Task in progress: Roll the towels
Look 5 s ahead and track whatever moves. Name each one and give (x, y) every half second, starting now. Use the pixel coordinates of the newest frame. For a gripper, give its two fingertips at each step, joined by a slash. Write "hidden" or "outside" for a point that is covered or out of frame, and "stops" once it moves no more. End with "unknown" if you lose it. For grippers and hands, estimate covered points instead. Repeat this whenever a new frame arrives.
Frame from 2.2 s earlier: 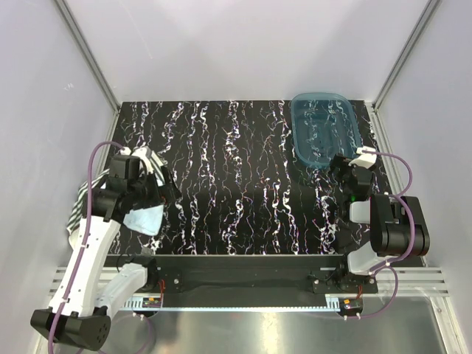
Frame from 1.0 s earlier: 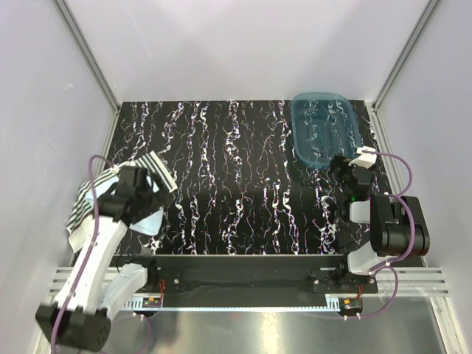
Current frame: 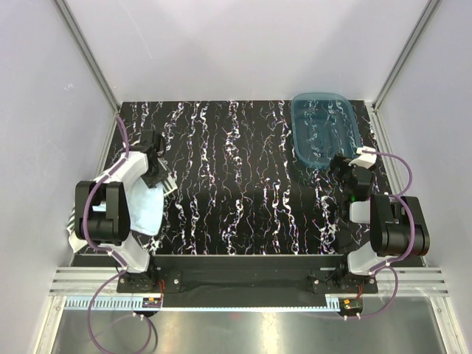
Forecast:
light blue towel: (131, 203) (136, 198) (194, 173) (268, 166) (273, 167) (273, 167) (273, 167) (259, 170) (245, 173) (239, 176) (239, 177)
robot's left gripper: (155, 186)/(161, 182) (161, 183)/(161, 183) (186, 110)/(186, 110) (210, 184)/(233, 183) (222, 170)/(245, 172) (231, 164)/(245, 164) (239, 170)/(239, 170) (197, 166)/(197, 166) (172, 189)/(172, 189) (172, 193)/(172, 193) (176, 192)/(176, 192)
robot's right gripper: (333, 159)/(355, 165) (333, 159)/(355, 165) (333, 159)/(355, 165) (333, 159)/(355, 165) (333, 159)/(355, 165) (333, 159)/(355, 165) (333, 159)/(355, 165) (333, 159)/(355, 165) (325, 147)/(349, 150) (258, 125)/(280, 128) (240, 121)/(261, 123)

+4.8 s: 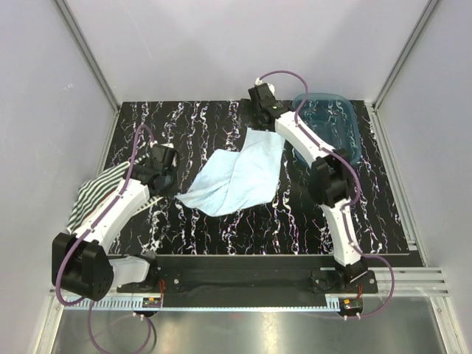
light blue towel: (239, 177) (238, 178) (237, 178) (237, 176) (240, 170) (251, 191) (242, 237) stops
robot's left gripper: (175, 192)/(175, 192) (178, 193)/(178, 193) (179, 193)/(179, 193) (178, 193)/(178, 193) (173, 190)/(173, 190) (153, 165)/(153, 165) (144, 185)/(144, 185) (149, 195)/(149, 195) (159, 192)/(159, 192) stops
robot's right gripper: (243, 127)/(264, 129) (241, 134)/(258, 136) (248, 134)/(248, 134) (249, 130)/(249, 130) (295, 130)/(295, 130) (340, 158)/(342, 158) (318, 193)/(338, 202) (308, 214)/(319, 219) (311, 217)/(318, 220) (312, 217)/(318, 220) (314, 218)/(322, 223)

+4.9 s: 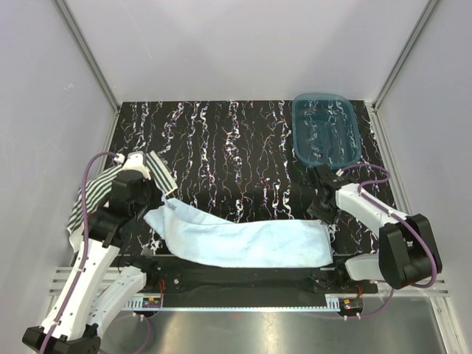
light blue towel: (240, 239) (240, 239) (240, 239) (241, 237) (250, 208) (264, 220) (258, 238) (257, 222) (257, 201) stops
robot's left gripper: (161, 191)/(161, 191) (162, 192)/(162, 192) (162, 192)/(162, 192) (162, 192)/(162, 192) (147, 177)/(147, 177) (119, 180)/(119, 180) (163, 171)/(163, 171) (171, 164)/(171, 164) (166, 151)/(166, 151) (170, 153)/(170, 153) (170, 154)/(170, 154)
robot's right gripper: (314, 217)/(322, 222) (318, 219)/(321, 222) (320, 218)/(320, 218) (320, 214)/(320, 214) (360, 166)/(360, 166) (416, 182)/(416, 182) (347, 174)/(347, 174) (337, 167)/(337, 167) (346, 157)/(346, 157) (344, 161)/(344, 161) (344, 161)/(344, 161)

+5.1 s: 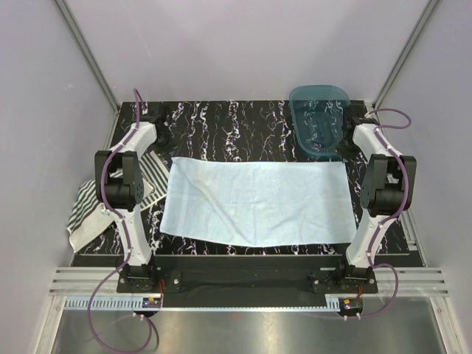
light blue towel: (257, 202) (257, 202) (258, 205) (258, 212) (258, 216) stops
robot's left gripper: (171, 155)/(171, 155) (169, 152)/(169, 152) (162, 160)/(162, 160) (156, 179)/(156, 179) (154, 191)/(154, 191) (149, 201)/(152, 199) (134, 201)/(153, 188) (143, 192)/(160, 182) (154, 207)/(170, 197) (150, 198)/(167, 189) (155, 198)/(172, 190)
robot's right gripper: (344, 161)/(344, 161) (345, 158)/(345, 158) (353, 161)/(353, 161) (356, 183)/(356, 183) (357, 194)/(357, 194) (354, 201)/(360, 211) (357, 191)/(367, 214) (347, 179)/(359, 195) (346, 190)/(357, 204) (346, 193)/(356, 209) (343, 211)/(349, 221)

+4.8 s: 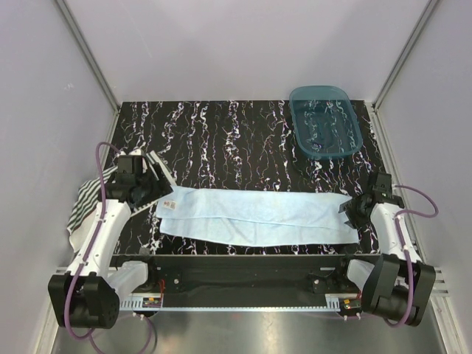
light blue towel: (258, 217) (258, 217) (257, 216) (258, 210) stops
robot's left gripper: (154, 198)/(171, 189) (155, 198)/(172, 190) (155, 197)/(172, 189) (155, 197)/(172, 190) (155, 197)/(173, 190) (156, 197)/(173, 190) (155, 197)/(173, 190) (155, 197)/(173, 190) (155, 199)/(173, 191) (164, 222)/(178, 210) (163, 220)/(177, 208)
robot's right gripper: (341, 212)/(346, 221) (338, 212)/(344, 222) (327, 224)/(328, 226) (328, 198)/(331, 201) (339, 189)/(349, 199) (349, 196)/(354, 200) (347, 198)/(351, 202) (348, 200)/(348, 200) (350, 194)/(350, 194) (344, 189)/(344, 189) (333, 197)/(340, 203)

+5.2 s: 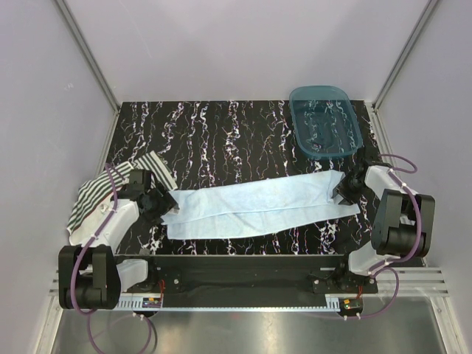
robot's left gripper: (163, 220)/(177, 207) (163, 220)/(177, 208) (163, 221)/(176, 209) (153, 221)/(164, 208) (157, 230)/(165, 220) (161, 222)/(162, 221) (158, 202)/(158, 202) (159, 207)/(160, 206) (159, 211)/(169, 201) (164, 221)/(173, 212) (173, 214)/(173, 214)
robot's right gripper: (334, 197)/(339, 202) (334, 193)/(337, 196) (334, 193)/(334, 193) (335, 190)/(335, 190) (335, 188)/(335, 188) (335, 189)/(335, 189) (342, 177)/(342, 177) (361, 185)/(361, 185) (361, 202)/(361, 202) stops

